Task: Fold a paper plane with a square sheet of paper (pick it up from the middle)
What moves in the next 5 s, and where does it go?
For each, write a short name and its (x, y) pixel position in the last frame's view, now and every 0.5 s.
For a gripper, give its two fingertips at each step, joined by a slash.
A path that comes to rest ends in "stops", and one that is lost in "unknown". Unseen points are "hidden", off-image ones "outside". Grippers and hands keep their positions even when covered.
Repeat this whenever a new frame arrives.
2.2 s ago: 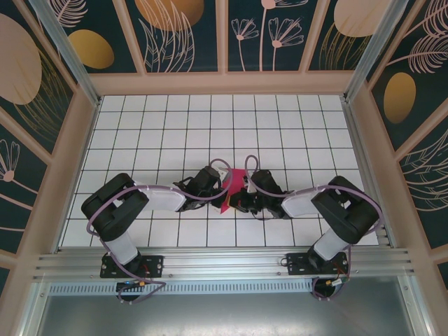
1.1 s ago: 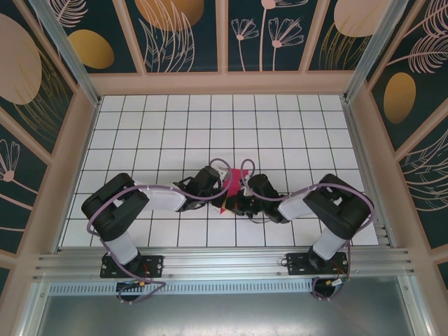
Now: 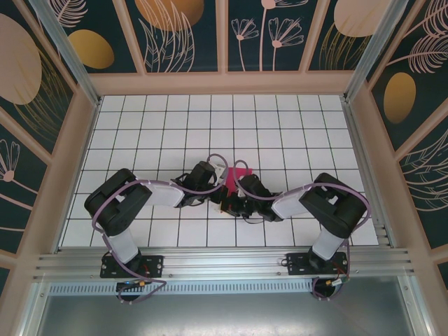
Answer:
robot's right gripper: (221, 208)/(221, 208) (220, 208)/(220, 208) (219, 209)/(219, 209) (232, 194)/(232, 194) (232, 198)/(232, 198) (236, 194)/(236, 194) (239, 188)/(239, 188) (242, 184)/(242, 184) (245, 186)/(245, 186) (246, 182)/(246, 182) (248, 184)/(249, 184)

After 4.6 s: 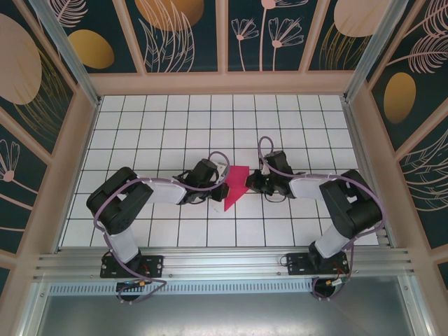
robot's left gripper: (227, 191)/(227, 191) (221, 188)/(227, 190) (228, 180)/(230, 181) (225, 187)/(226, 187) (224, 188)/(224, 188) (224, 188)/(225, 188) (223, 188)/(225, 188) (221, 186)/(228, 188) (223, 198)/(231, 200) stops
robot's right gripper: (246, 184)/(246, 184) (249, 181)/(251, 181) (252, 179)/(256, 182) (247, 182)/(252, 186) (242, 182)/(247, 185) (238, 181)/(243, 184) (237, 184)/(238, 185) stops

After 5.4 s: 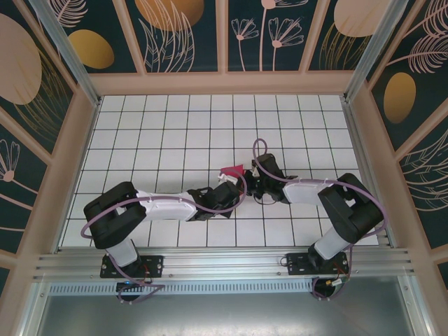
robot's left gripper: (224, 198)/(230, 201) (227, 199)/(228, 200) (225, 202)/(226, 203) (223, 200)/(223, 200) (221, 201)/(222, 201) (220, 201)/(220, 201) (217, 200)/(217, 200) stops

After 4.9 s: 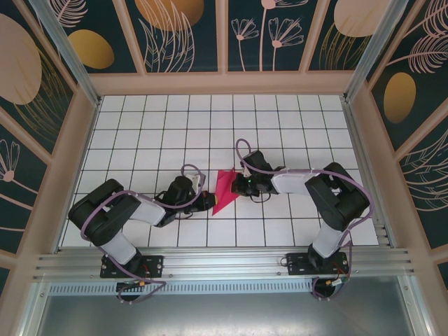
robot's right gripper: (233, 190)/(233, 190) (233, 190)/(233, 190) (225, 184)/(225, 184) (222, 189)/(222, 189) (223, 188)/(223, 188) (223, 188)/(223, 188) (223, 188)/(223, 188) (221, 184)/(221, 184) (218, 198)/(218, 198) (218, 200)/(218, 200) (219, 203)/(219, 203)

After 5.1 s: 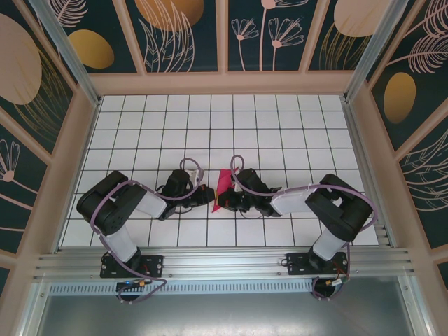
robot's right gripper: (218, 202)/(218, 202) (217, 204)/(217, 204) (219, 206)/(219, 206) (216, 204)/(216, 204) (217, 207)/(217, 207) (216, 206)/(216, 206) (214, 208)/(214, 208) (213, 208)/(214, 208) (215, 202)/(215, 202) (228, 187)/(228, 187) (225, 191)/(225, 191)

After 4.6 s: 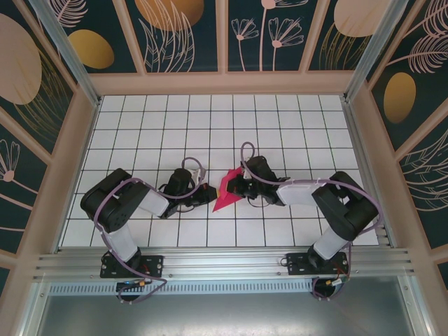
robot's right gripper: (227, 188)/(227, 188) (225, 192)/(225, 192) (225, 190)/(226, 190) (227, 187)/(227, 187) (229, 186)/(230, 186) (234, 183)/(234, 183) (238, 181)/(238, 181) (244, 177)/(244, 177) (253, 170)/(253, 170) (237, 175)/(237, 175) (227, 192)/(227, 192)

